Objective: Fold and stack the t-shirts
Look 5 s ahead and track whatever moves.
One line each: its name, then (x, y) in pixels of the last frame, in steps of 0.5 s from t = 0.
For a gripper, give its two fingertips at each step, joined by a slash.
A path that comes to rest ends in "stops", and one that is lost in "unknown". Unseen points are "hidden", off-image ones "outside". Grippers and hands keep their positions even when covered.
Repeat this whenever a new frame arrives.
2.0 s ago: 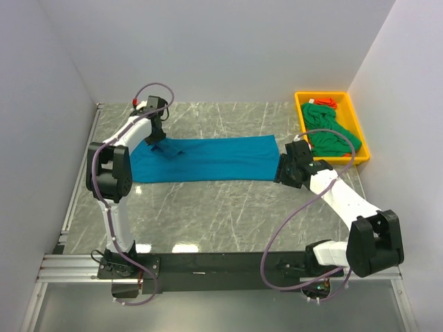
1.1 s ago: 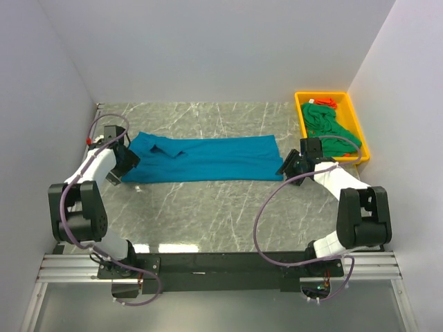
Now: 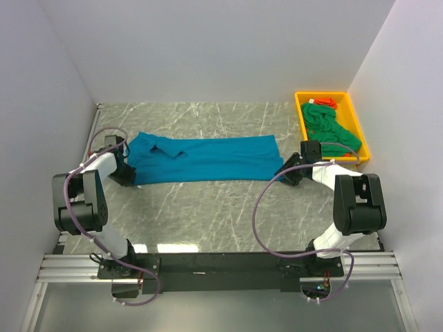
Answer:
teal t-shirt: (201, 160) (198, 166) (198, 170) stops
robot's left gripper: (130, 184)/(132, 182) (123, 192)/(123, 192) (122, 206)/(127, 192) (121, 186)/(131, 166) (134, 168)/(142, 151) (130, 175)/(141, 159) (129, 175)/(141, 160) (130, 176)/(141, 161) (131, 178)/(142, 162) (141, 177)/(149, 161) (145, 172)/(152, 157)
robot's right gripper: (276, 174)/(281, 180) (283, 180)/(283, 180) (286, 182)/(291, 186) (255, 172)/(264, 174) (201, 162)/(207, 163) (170, 168)/(176, 170) (168, 166)/(174, 169) stops

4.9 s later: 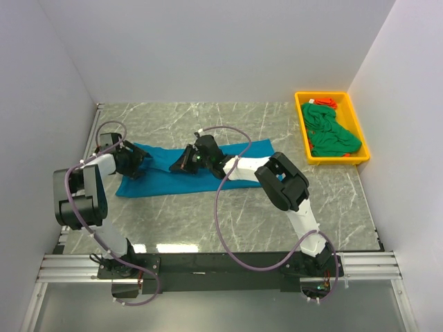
robot's left gripper: (144, 172)/(152, 157) (138, 168)/(146, 152) (146, 157)/(155, 145) (149, 155)/(155, 147) (149, 154)/(155, 146) (136, 145)/(150, 132) (133, 182)/(145, 172) (125, 173)/(137, 164) (129, 148)/(145, 139) (129, 130)/(146, 119) (158, 146)/(175, 139)
robot's right gripper: (170, 169)/(170, 169) (171, 170)/(172, 170) (182, 176)/(186, 177) (168, 161)/(170, 161) (182, 166)/(184, 167) (212, 157)/(218, 157) (240, 177)/(247, 176) (236, 197)/(242, 196) (206, 248)/(211, 243) (225, 212)/(233, 207) (230, 210)/(237, 205)

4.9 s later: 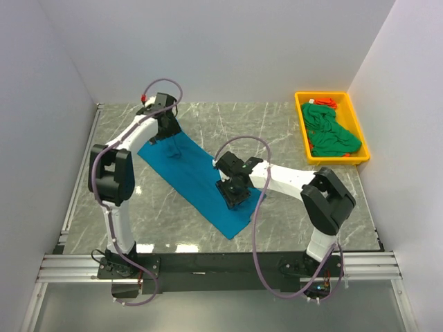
teal t-shirt: (193, 174) (195, 182) (196, 180) (196, 180) (196, 180) (196, 180) (196, 180) (199, 182) (201, 184) stops
robot's left gripper: (156, 142)/(173, 134) (163, 151)/(179, 144) (183, 144)/(202, 142) (184, 130)/(204, 127) (167, 138)/(188, 131) (158, 203)/(177, 194) (157, 219)/(176, 209) (161, 222)/(180, 212) (179, 170)/(198, 160) (187, 136)/(204, 129) (192, 140)/(207, 134)
robot's right gripper: (229, 208)/(237, 203) (224, 223)/(231, 218) (193, 247)/(199, 240) (196, 226)/(204, 218) (234, 207)/(242, 205) (225, 214)/(232, 213) (214, 231)/(220, 228) (226, 236)/(232, 232) (222, 215)/(236, 211) (232, 206)/(247, 204) (233, 207)/(248, 205)

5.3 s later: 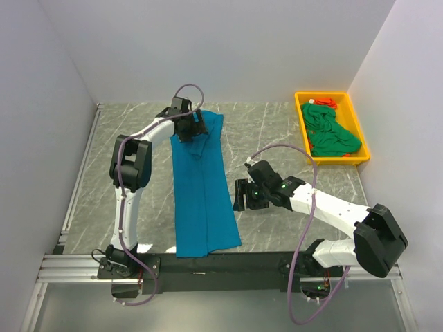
robot's left gripper: (193, 140)/(209, 134) (200, 142)/(215, 135) (216, 143)/(231, 137) (223, 139)/(239, 134) (214, 153)/(228, 148) (218, 160)/(233, 156) (192, 157)/(209, 152) (163, 220)/(181, 212) (161, 242)/(181, 235) (165, 252)/(184, 246) (167, 253)/(184, 248)
robot's right gripper: (234, 208)/(249, 206) (234, 207)/(249, 206) (235, 207)/(250, 206) (239, 206)/(253, 205) (241, 208)/(254, 207) (242, 209)/(255, 208) (244, 211)/(254, 210) (234, 230)/(243, 228) (235, 246)/(244, 243) (235, 246)/(244, 243) (233, 244)/(241, 241)

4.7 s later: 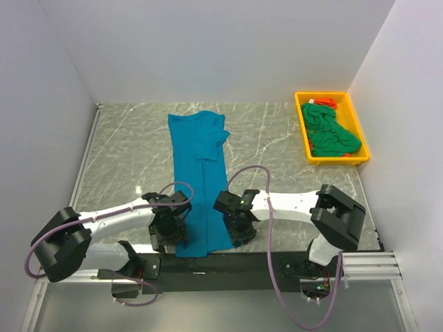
teal t-shirt: (203, 184) (202, 185) (202, 187) (201, 172) (200, 161) stops
robot's left gripper: (165, 253)/(184, 247) (168, 253)/(184, 249) (182, 253)/(182, 253) (184, 214)/(184, 214) (178, 177)/(178, 177) (177, 173)/(177, 173) (172, 174)/(182, 171) (182, 182)/(186, 181) (190, 193)/(192, 192) (190, 196)/(191, 196) (189, 198)/(191, 198)
robot's right gripper: (235, 246)/(244, 243) (233, 244)/(242, 242) (239, 247)/(239, 247) (236, 201)/(236, 201) (229, 169)/(229, 169) (226, 168)/(226, 168) (223, 168)/(230, 167) (215, 170)/(217, 170) (206, 182)/(207, 182) (205, 171)/(206, 170) (209, 142)/(211, 142)

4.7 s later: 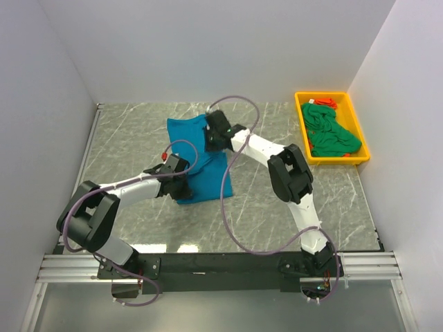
teal t-shirt: (200, 160) (199, 162) (198, 164) (197, 168) (197, 169) (196, 168) stops
robot's left gripper: (190, 197)/(191, 196) (189, 199)/(191, 198) (188, 202)/(189, 201) (186, 207)/(187, 206) (180, 184)/(183, 183) (176, 178)/(180, 176) (173, 172)/(176, 170) (169, 163)/(172, 160) (165, 197)/(169, 194) (165, 206)/(167, 204) (158, 210)/(168, 199)
robot's right gripper: (206, 150)/(207, 150) (203, 165)/(205, 164) (186, 188)/(187, 187) (191, 145)/(193, 145) (205, 171)/(207, 171) (204, 176)/(206, 176) (209, 169)/(210, 169) (215, 160)/(217, 161) (199, 190)/(201, 191) (211, 201)/(213, 202) (213, 196)/(218, 197)

